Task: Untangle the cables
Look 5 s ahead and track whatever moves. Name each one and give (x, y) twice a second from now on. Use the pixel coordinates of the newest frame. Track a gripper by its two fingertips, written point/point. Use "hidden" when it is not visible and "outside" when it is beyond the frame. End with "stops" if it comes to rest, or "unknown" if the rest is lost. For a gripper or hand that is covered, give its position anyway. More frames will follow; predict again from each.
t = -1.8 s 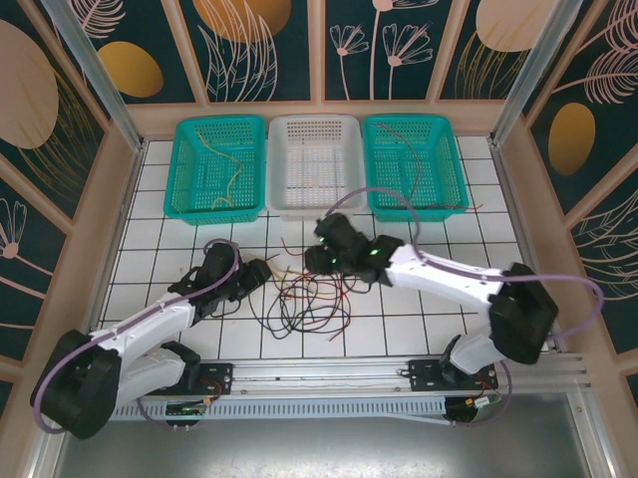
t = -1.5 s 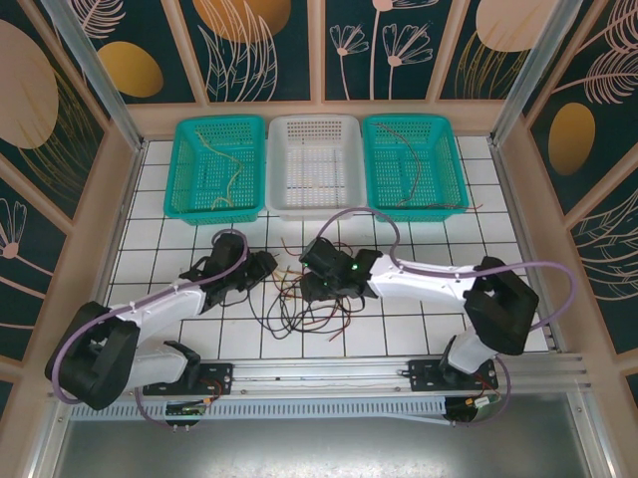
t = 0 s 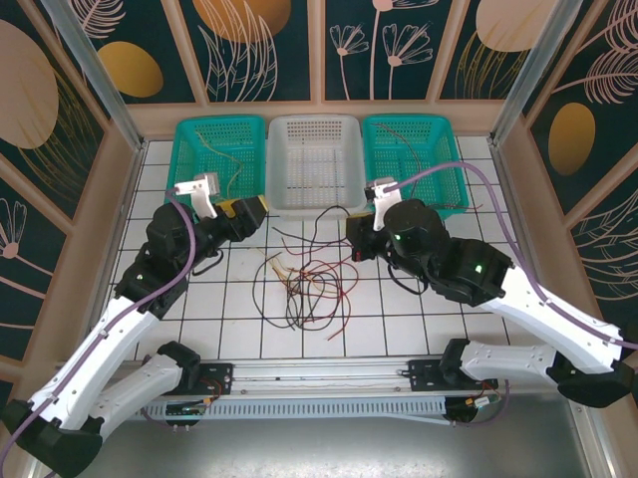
black cable: (319, 237) (327, 202) (335, 162) (331, 123) (319, 167) (313, 190) stops
black cable: (288, 295) (288, 295) (288, 295) (288, 295) (288, 295) (288, 295) (289, 294) (289, 293) (284, 275) (278, 250) (278, 237)
robot's left gripper: (243, 201)/(263, 198) (268, 239)/(281, 234) (259, 258)/(271, 249) (254, 266)/(268, 256) (244, 268)/(260, 257) (243, 280)/(255, 275) (254, 267)/(267, 264) (260, 262)/(262, 262) (256, 243)/(256, 243) (259, 194)/(260, 194) (265, 183)/(265, 183)
robot's right gripper: (347, 220)/(347, 220) (371, 188)/(371, 188) (369, 149)/(369, 149) (363, 103)/(363, 103) (343, 95)/(354, 97) (313, 215)/(329, 214) (325, 233)/(340, 236) (329, 226)/(343, 228) (321, 227)/(336, 228) (261, 256)/(280, 247) (265, 244)/(280, 239)

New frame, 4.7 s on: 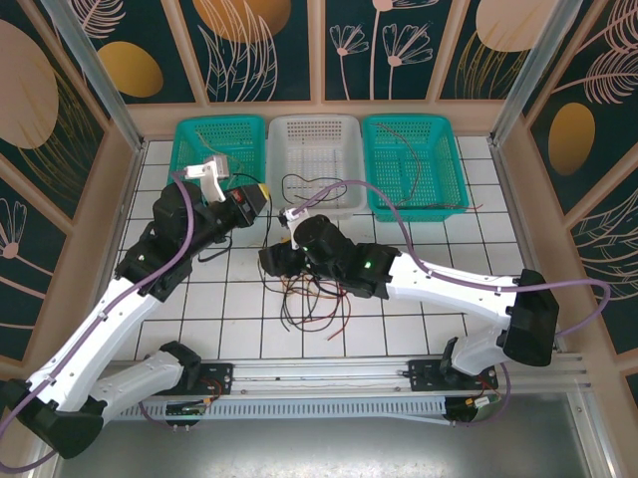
black cable: (277, 244) (279, 233) (281, 231) (286, 226) (290, 222) (306, 173) (317, 171) (316, 175) stops
robot's left gripper: (264, 188)/(265, 188) (264, 179)/(264, 179) (262, 178)/(263, 178) (267, 179)/(267, 179) (266, 179)/(267, 178) (227, 211)/(250, 199) (236, 244)/(255, 234) (228, 256)/(251, 246) (241, 257)/(259, 246) (252, 262)/(269, 252) (253, 261)/(269, 253)
robot's right gripper: (263, 253)/(283, 244) (269, 240)/(280, 236) (279, 235)/(281, 234) (279, 222)/(293, 219) (284, 220)/(284, 220) (313, 153)/(313, 153) (320, 119)/(327, 120) (322, 164)/(339, 166) (336, 211)/(355, 212) (328, 234)/(345, 235) (321, 246)/(337, 248)

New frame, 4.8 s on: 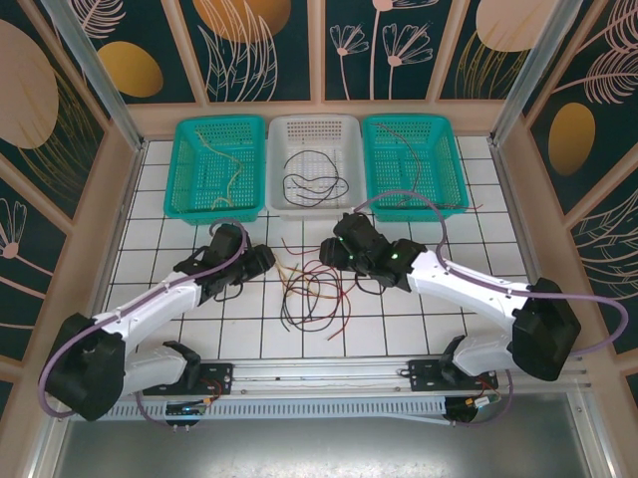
yellow cable: (294, 277) (295, 274) (286, 240) (285, 233) (286, 232) (277, 219) (259, 197) (240, 193) (218, 179) (206, 136) (211, 133)
robot's left gripper: (251, 266)/(269, 257) (260, 241)/(265, 239) (247, 198)/(247, 198) (250, 194)/(250, 194) (254, 191)/(254, 191) (244, 178)/(244, 178) (156, 136)/(157, 136) (143, 100)/(144, 99) (128, 155)/(152, 128) (136, 206)/(161, 178) (129, 166)/(153, 134)
robot's right gripper: (326, 251)/(342, 253) (319, 243)/(334, 245) (317, 240)/(332, 242) (307, 234)/(325, 233) (301, 238)/(319, 234) (305, 244)/(305, 244) (320, 249)/(320, 249) (307, 251)/(307, 250) (256, 191)/(257, 191) (255, 155)/(256, 155) (263, 164)/(263, 164)

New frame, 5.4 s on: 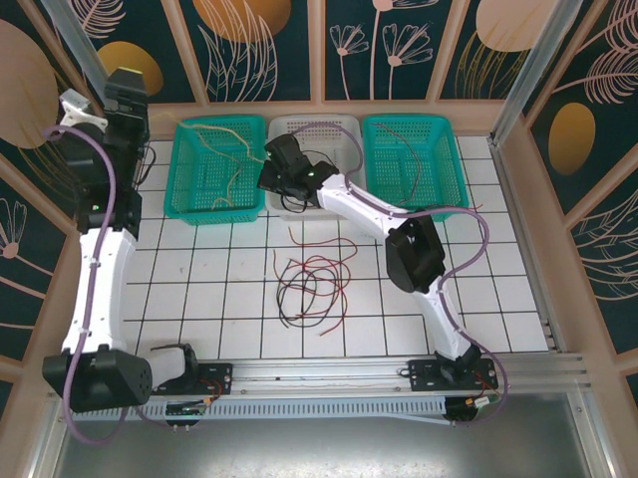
yellow cable: (214, 131) (249, 135) (233, 122) (192, 108) (176, 133) (184, 143) (190, 136) (195, 129) (199, 129) (207, 143) (212, 149)
robot's left gripper: (135, 101)/(132, 71) (51, 130)/(53, 84) (143, 178)/(152, 153) (181, 179)/(189, 159) (219, 152)/(227, 134) (212, 149)/(225, 131) (209, 160)/(222, 141) (221, 155)/(227, 147) (222, 144)/(230, 134) (208, 159)/(222, 149) (187, 144)/(205, 131)
robot's right gripper: (267, 179)/(268, 179) (326, 170)/(326, 170) (296, 142)/(296, 142) (266, 150)/(266, 150) (247, 173)/(247, 173) (250, 180)/(250, 180) (252, 174)/(252, 174) (250, 174)/(250, 174) (238, 167)/(246, 171) (240, 171)/(258, 178) (295, 216)/(316, 219)

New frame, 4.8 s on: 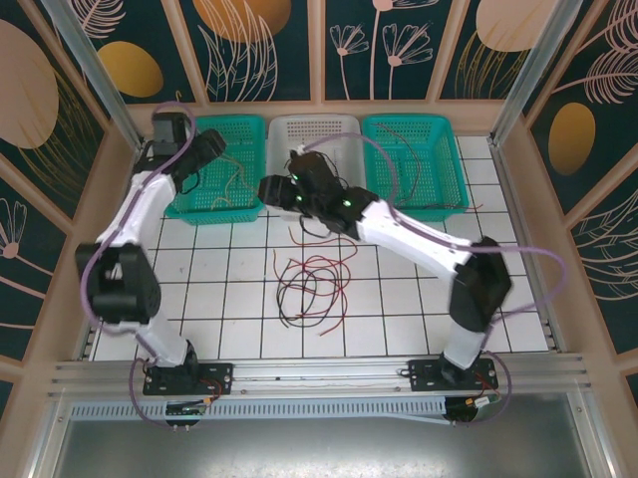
red cable: (320, 256) (320, 256) (320, 256) (320, 256) (314, 263) (328, 237) (337, 211) (371, 156) (403, 155) (407, 171) (403, 175)
red cable: (310, 276) (310, 276) (310, 276) (310, 276) (307, 273) (302, 252) stops
robot's left gripper: (198, 154)/(216, 142) (233, 207)/(249, 199) (249, 233)/(265, 228) (268, 239)/(286, 238) (276, 241)/(294, 241) (290, 233)/(307, 233) (300, 226)/(314, 225) (298, 233)/(312, 231) (267, 240)/(287, 236) (249, 258)/(272, 252) (255, 261)/(270, 253)
robot's right gripper: (264, 188)/(286, 192) (339, 276)/(355, 278) (345, 284)/(356, 286) (345, 278)/(353, 280) (340, 266)/(340, 266) (358, 224)/(358, 224) (367, 198)/(367, 198) (404, 157)/(404, 157) (452, 123)/(452, 123) (429, 145)/(441, 155) (368, 201)/(382, 206)

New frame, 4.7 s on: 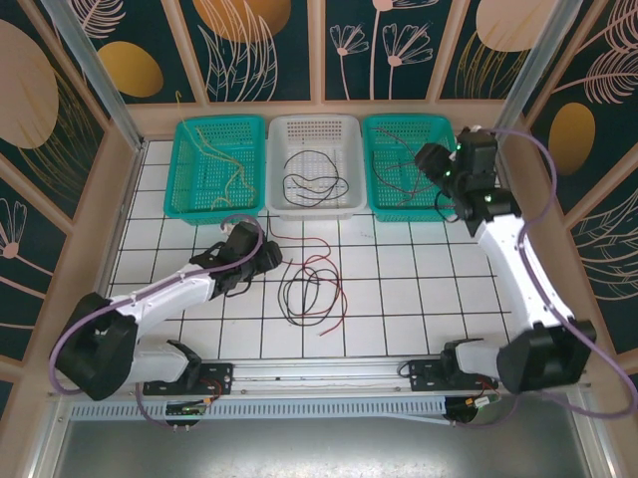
red cable: (300, 248) (300, 248) (299, 246) (295, 233) (301, 218) (305, 220) (319, 202) (353, 167) (392, 129) (403, 145) (407, 173)
robot's left gripper: (253, 260)/(273, 252) (256, 258)/(271, 250) (268, 243)/(268, 243) (274, 192)/(274, 192) (280, 184)/(281, 184) (279, 181)/(280, 182) (253, 189)/(278, 190) (281, 201)/(299, 208) (268, 223)/(287, 226) (255, 238)/(275, 235) (260, 255)/(278, 252)
robot's right gripper: (423, 153)/(435, 163) (357, 215)/(372, 219) (353, 217)/(368, 220) (306, 231)/(326, 228) (288, 219)/(309, 212) (294, 218)/(295, 218) (308, 196)/(308, 196) (319, 164)/(319, 164) (378, 114)/(378, 114) (426, 99)/(435, 105) (402, 139)/(415, 146)

